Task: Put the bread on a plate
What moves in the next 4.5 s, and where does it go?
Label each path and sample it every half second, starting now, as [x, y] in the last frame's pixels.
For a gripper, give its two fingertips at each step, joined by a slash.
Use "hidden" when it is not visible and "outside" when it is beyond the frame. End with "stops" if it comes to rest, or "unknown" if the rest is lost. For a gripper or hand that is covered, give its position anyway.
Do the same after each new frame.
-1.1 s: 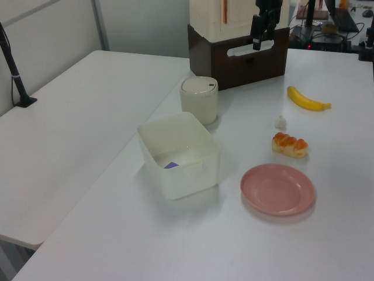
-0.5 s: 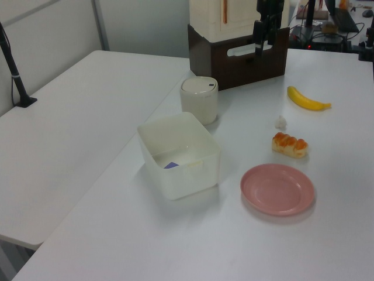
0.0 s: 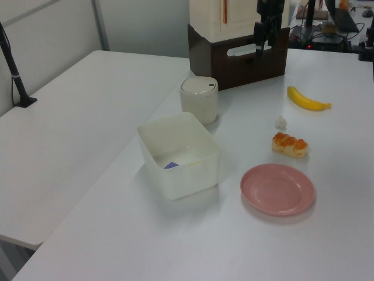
golden bread roll: [290, 145] [290, 145] [290, 145] [290, 145] [291, 145] [284, 136] [270, 125] [275, 151] [275, 171] [270, 177]
gripper: [271, 47]/[260, 57] [272, 82]/[263, 94] [283, 116]/[276, 134] [287, 124]/[279, 144] [287, 130]/[281, 146] [279, 133]/[277, 136] [262, 113]/[261, 115] [265, 146]/[264, 148] [275, 154]/[273, 160] [274, 133]/[266, 155]

